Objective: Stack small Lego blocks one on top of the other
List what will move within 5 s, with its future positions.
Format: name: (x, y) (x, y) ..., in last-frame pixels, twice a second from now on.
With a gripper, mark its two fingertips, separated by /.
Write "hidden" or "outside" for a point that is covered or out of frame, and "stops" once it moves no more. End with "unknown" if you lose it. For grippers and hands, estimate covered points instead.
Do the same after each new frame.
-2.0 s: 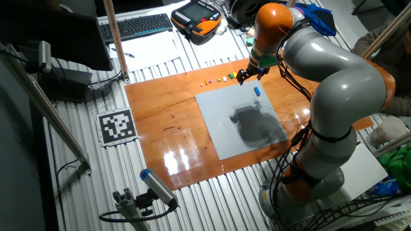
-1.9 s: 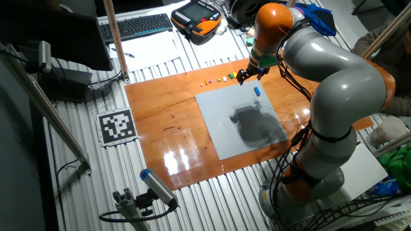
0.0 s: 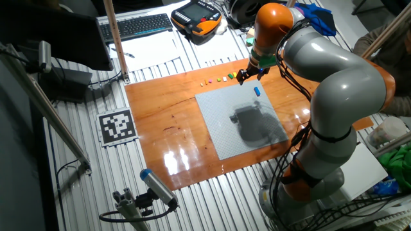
robot gripper: (241, 85)/(259, 80) (241, 85)/(259, 80) (241, 85)/(259, 80) (241, 85)/(259, 80) (243, 85)/(258, 80) (246, 85)/(254, 82) (248, 84)/(252, 83) stops

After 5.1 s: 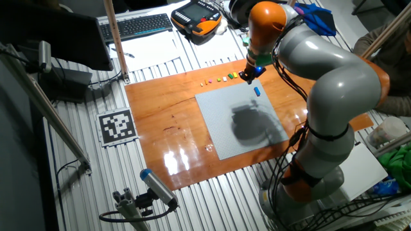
robot gripper: (249, 84)/(250, 83) (245, 80)/(247, 80) (244, 77)/(246, 77) (243, 74)/(245, 74) (243, 74)/(245, 73) (241, 72)/(246, 70) (240, 71)/(246, 69) (240, 73)/(246, 71) (239, 74)/(245, 72) stops

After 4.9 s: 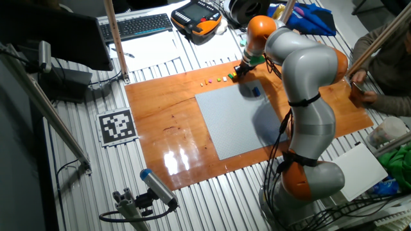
pink Lego brick: (241, 74) (241, 74) (242, 74) (247, 78) (249, 80) (251, 82) (255, 89) (257, 91) stops
robot gripper: (239, 76)/(245, 74) (240, 76)/(243, 74) (241, 76)/(244, 75) (246, 79)/(249, 78) (248, 81)/(251, 80) (250, 83)/(253, 82) (253, 89)/(257, 88) (256, 92)/(259, 90) stops

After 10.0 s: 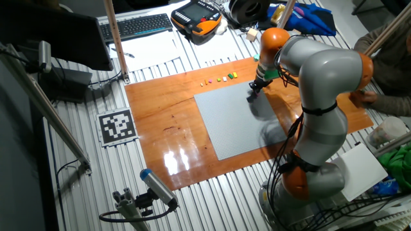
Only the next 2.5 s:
robot gripper: (254, 92)/(260, 90) (254, 92)/(260, 90) (254, 92)/(259, 90) (256, 89)/(259, 88) (255, 84)/(257, 83) (253, 83)/(255, 83)

